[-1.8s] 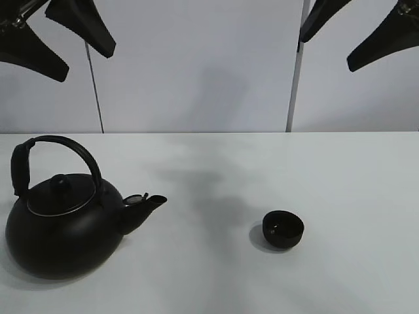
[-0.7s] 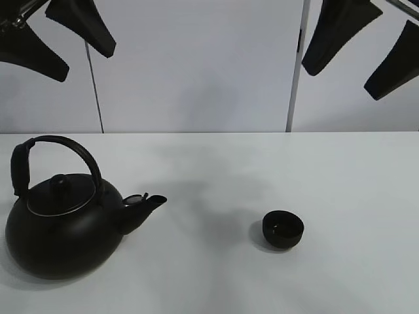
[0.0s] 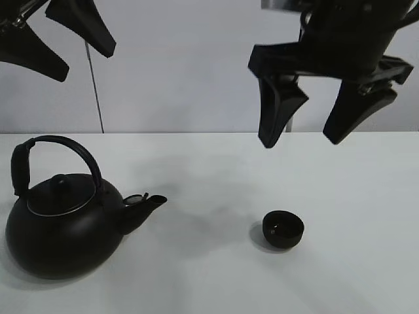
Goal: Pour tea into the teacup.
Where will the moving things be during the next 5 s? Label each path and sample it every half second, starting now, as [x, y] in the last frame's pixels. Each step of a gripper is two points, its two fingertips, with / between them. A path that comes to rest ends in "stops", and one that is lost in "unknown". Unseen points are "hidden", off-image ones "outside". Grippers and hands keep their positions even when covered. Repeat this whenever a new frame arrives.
small black teacup: [283, 230] [283, 230] [283, 230] [283, 230] [282, 229] [278, 229] [272, 199] [230, 189] [211, 212] [198, 219] [198, 224]
right gripper: [267, 147]/[334, 143] [252, 204]/[313, 196] [250, 220]/[308, 211] [246, 227]/[302, 219] [245, 234]/[297, 227] [253, 238]/[297, 233] [249, 209]/[292, 207] [205, 199]/[250, 198] [188, 222]/[231, 221] [176, 229]/[218, 228] [176, 235]/[217, 233]

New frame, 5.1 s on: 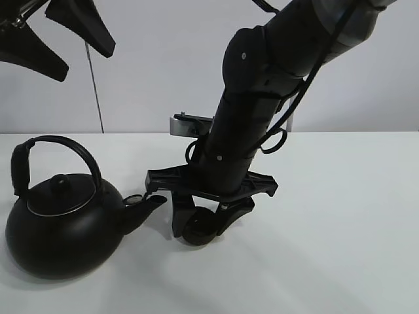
left gripper: [65, 77]/[111, 54] [65, 77]/[111, 54] [65, 77]/[111, 54] [65, 77]/[111, 54] [65, 77]/[111, 54] [65, 77]/[111, 54] [65, 77]/[111, 54] [65, 77]/[111, 54] [65, 76]/[111, 53] [66, 65]/[112, 43] [59, 33]/[106, 17]
right gripper: [177, 236]/[218, 235] [172, 231]/[216, 229] [174, 234]/[217, 232] [192, 196]/[236, 195] [209, 158]/[255, 158] [285, 117]/[334, 117] [349, 110]/[402, 112] [346, 105]/[400, 110] [345, 104]/[398, 109] [341, 100]/[394, 105] [336, 93]/[387, 99]

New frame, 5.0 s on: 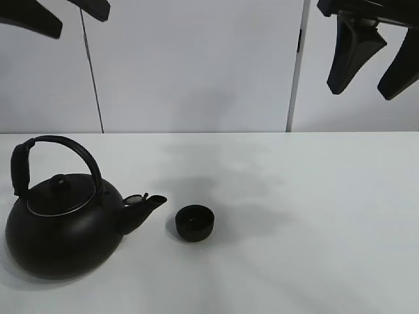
black teapot: [71, 217] [71, 217] [71, 217] [71, 217] [71, 217] [71, 217] [71, 217] [71, 217] [71, 217] [66, 217] [66, 181]
left gripper: [59, 33]/[106, 17] outside [26, 34]/[23, 0] [20, 23]/[0, 9] [19, 73]/[0, 51] [14, 132]/[0, 109] [26, 195]/[48, 162] [30, 199]/[45, 168] [35, 198]/[43, 167] [45, 202]/[38, 167] [45, 164]/[37, 131]
right gripper: [336, 93]/[387, 99] [333, 90]/[384, 96] [333, 89]/[383, 95] [332, 89]/[383, 95] [331, 88]/[382, 94] [331, 88]/[382, 94] [331, 88]/[382, 94] [331, 88]/[382, 94] [331, 88]/[382, 94] [330, 86]/[380, 93] [327, 84]/[378, 90]

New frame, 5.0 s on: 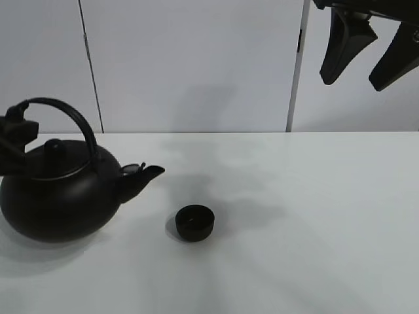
black teapot: [66, 181] [103, 162] [103, 154] [109, 170] [112, 182] [105, 183] [102, 180] [100, 178] [104, 170] [102, 167] [85, 184]
left gripper: [45, 164]/[37, 131] [84, 131]/[70, 111] [83, 113]/[68, 107] [96, 137]/[79, 122] [106, 155]/[87, 132] [102, 162]/[87, 129] [100, 163]/[87, 125] [99, 164]/[88, 123] [102, 153]/[86, 118] [97, 144]/[74, 118] [76, 160]/[52, 137]
right gripper: [327, 84]/[378, 90] [325, 82]/[375, 90] [325, 82]/[375, 90] [324, 81]/[374, 89] [323, 80]/[373, 88] [320, 76]/[369, 84] stops

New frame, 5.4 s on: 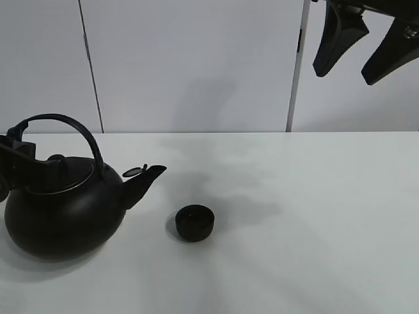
black teapot: [71, 198] [69, 199] [68, 202] [68, 211] [65, 213] stops
left gripper: [58, 173]/[35, 152] [56, 174]/[33, 152] [55, 177]/[31, 155] [57, 188]/[33, 165] [53, 191]/[30, 168] [45, 190]/[34, 167] [7, 205]/[31, 175] [2, 108]/[25, 82] [50, 99]/[82, 79] [98, 89]/[140, 77] [95, 100]/[148, 83]

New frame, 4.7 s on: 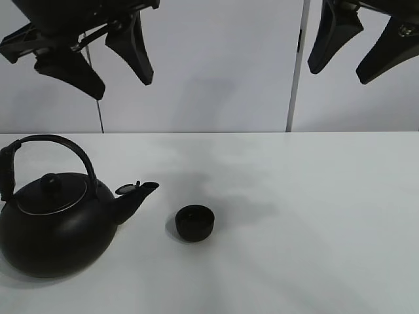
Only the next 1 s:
left gripper: [101, 96]/[149, 82] [90, 102]/[147, 84] [90, 103]/[147, 84]

